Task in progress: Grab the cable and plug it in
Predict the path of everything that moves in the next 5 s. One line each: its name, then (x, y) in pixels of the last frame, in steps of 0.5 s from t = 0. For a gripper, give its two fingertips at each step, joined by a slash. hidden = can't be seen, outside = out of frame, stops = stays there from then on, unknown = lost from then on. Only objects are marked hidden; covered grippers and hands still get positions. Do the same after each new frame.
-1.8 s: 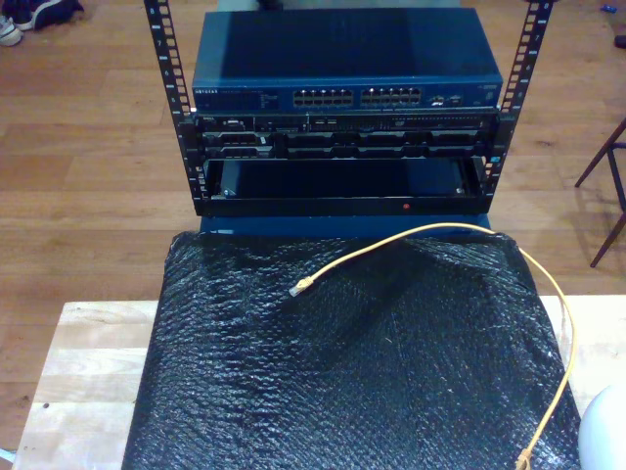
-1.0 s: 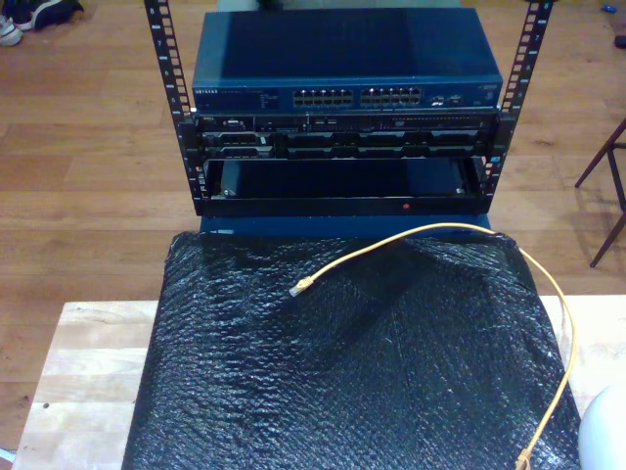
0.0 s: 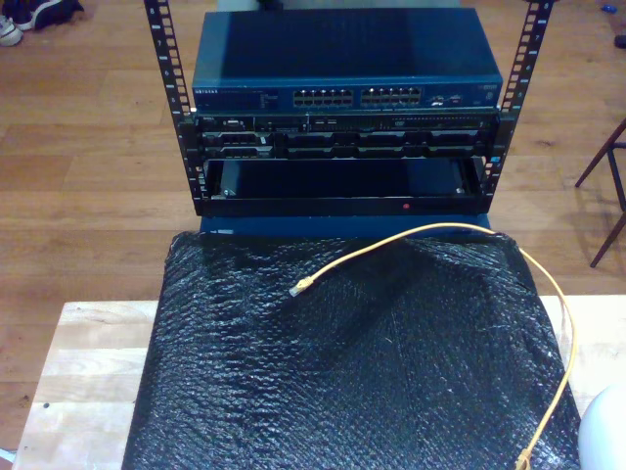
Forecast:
left gripper: outside outside outside outside outside outside outside (113, 395)/(83, 466) (124, 395)/(99, 464) (133, 400)/(111, 467) (140, 405)/(120, 468)
right gripper: outside outside outside outside outside outside outside (612, 164)/(620, 220) (485, 159)/(504, 214) (395, 205)/(414, 250) (326, 254)/(342, 288)

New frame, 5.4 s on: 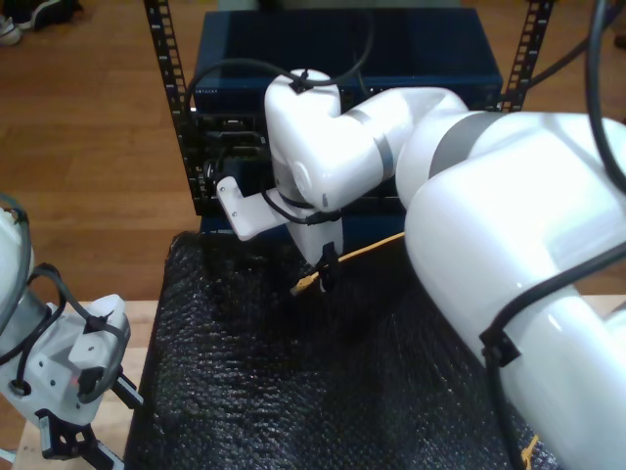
yellow ethernet cable: (471, 302) (471, 302) (471, 302) (471, 302) (471, 302) (471, 302) (472, 301) (477, 300) (501, 306) (535, 316) (537, 317)
left gripper: (139, 405)/(120, 468) (140, 406)/(121, 468) (140, 406)/(121, 468) (140, 407)/(121, 468) (140, 407)/(121, 468) (140, 406)/(121, 468) (140, 405)/(121, 468) (139, 397)/(121, 461) (160, 367)/(144, 432) (220, 310)/(210, 376) (289, 260)/(284, 326)
right gripper: (308, 265)/(325, 292) (306, 274)/(320, 304) (307, 277)/(318, 306) (308, 275)/(317, 299) (309, 275)/(316, 294) (309, 276)/(315, 291) (310, 275)/(316, 289) (316, 268)/(321, 282) (354, 249)/(360, 262) (412, 224)/(418, 238) (428, 218)/(434, 235)

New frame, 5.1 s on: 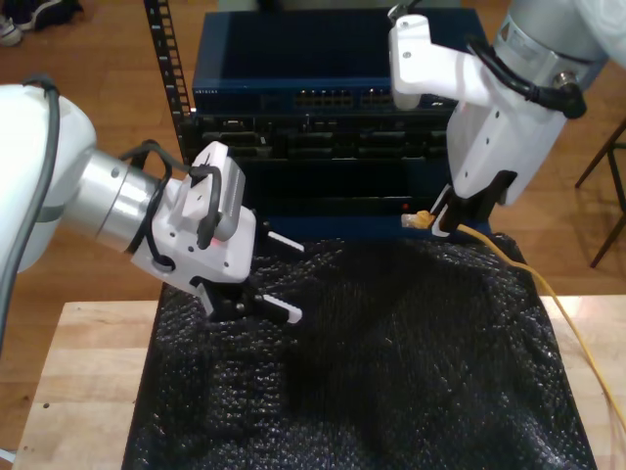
yellow ethernet cable: (538, 317) (533, 319) (528, 321) (522, 322) (522, 322) (522, 321) (523, 321) (523, 320) (523, 321) (523, 322) (519, 318)
left gripper: (302, 250)/(298, 316) (325, 236)/(322, 301) (349, 223)/(346, 286) (372, 210)/(370, 271) (377, 213)/(375, 264) (382, 216)/(380, 257) (385, 220)/(384, 251) (385, 223)/(384, 247) (386, 223)/(384, 244) (387, 225)/(385, 246) (383, 220)/(382, 240)
right gripper: (431, 217)/(437, 234) (420, 223)/(425, 241) (408, 228)/(413, 248) (396, 234)/(401, 256) (396, 233)/(401, 254) (396, 232)/(401, 253) (397, 230)/(401, 251) (397, 228)/(402, 250) (396, 228)/(401, 250) (396, 221)/(401, 256) (400, 192)/(409, 257)

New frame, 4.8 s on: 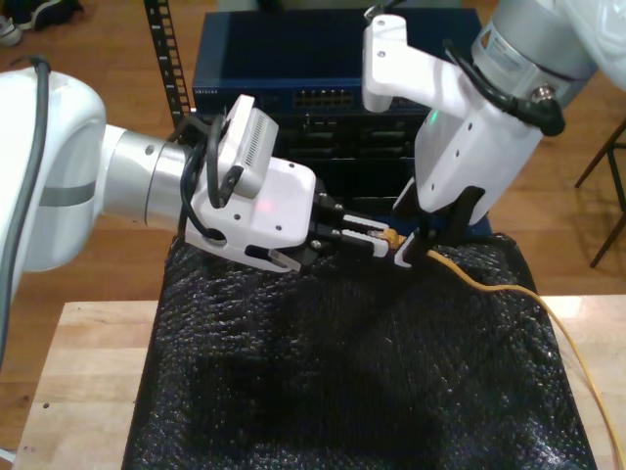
yellow ethernet cable: (523, 324) (513, 309) (492, 298) (487, 297) (482, 296) (477, 295) (473, 294) (469, 292) stops
left gripper: (388, 228)/(386, 249) (376, 207)/(375, 227) (330, 194)/(328, 211) (320, 193)/(319, 210) (309, 192)/(309, 208) (300, 191)/(301, 206) (292, 187)/(294, 201) (286, 185)/(288, 198) (283, 185)/(285, 198) stops
right gripper: (395, 210)/(400, 264) (407, 164)/(424, 245) (412, 123)/(435, 217) (394, 118)/(417, 220) (377, 112)/(398, 223) (357, 111)/(377, 227) (326, 127)/(347, 236) (301, 143)/(319, 234) (292, 154)/(306, 222) (290, 160)/(301, 214) (287, 164)/(297, 213)

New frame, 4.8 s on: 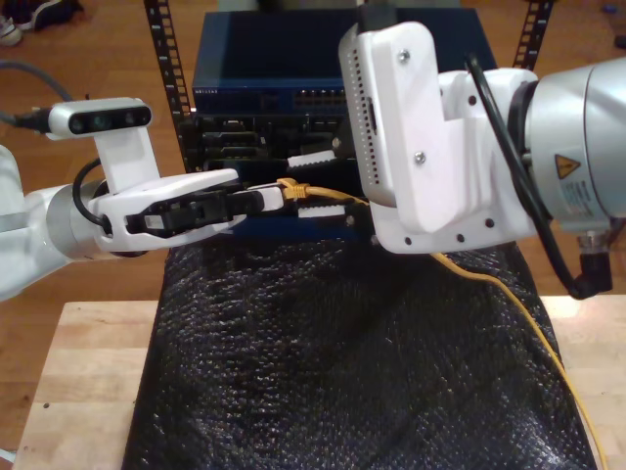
yellow ethernet cable: (466, 292) (466, 294) (465, 294) (465, 294) (465, 294) (465, 293) (465, 293) (461, 283) (487, 247) (530, 260) (573, 274)
left gripper: (280, 185)/(282, 198) (279, 187)/(280, 198) (276, 189)/(278, 199) (276, 190)/(278, 199) (276, 190)/(278, 200) (276, 190)/(276, 200) (291, 177)/(252, 190) (276, 176)/(247, 188) (291, 163)/(254, 180) (255, 184)/(231, 212) (219, 206)/(208, 244)
right gripper: (289, 163)/(298, 212) (286, 167)/(294, 213) (285, 167)/(294, 213) (281, 172)/(290, 215) (280, 178)/(287, 211) (280, 180)/(286, 208) (281, 183)/(286, 209) (276, 164)/(279, 189) (349, 101)/(347, 124) (414, 147)/(414, 168) (479, 193)/(481, 212)

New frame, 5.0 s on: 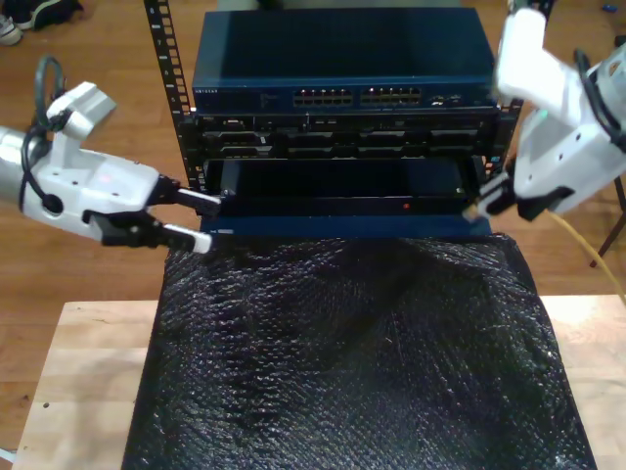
yellow ethernet cable: (573, 274) (579, 286) (582, 295) (580, 298) (580, 299) (581, 300) (581, 301) (581, 303) (580, 305) stops
left gripper: (219, 206)/(208, 244) (144, 266)/(118, 322) (56, 326)/(14, 396) outside outside outside outside outside outside outside outside
right gripper: (479, 193)/(481, 212) (490, 227)/(493, 242) (494, 249)/(499, 261) (489, 251)/(494, 262) (489, 253)/(494, 264) (490, 255)/(495, 267) (491, 257)/(496, 269) (491, 260)/(496, 272) (490, 262)/(495, 274) (489, 263)/(494, 275) (484, 258)/(489, 270)

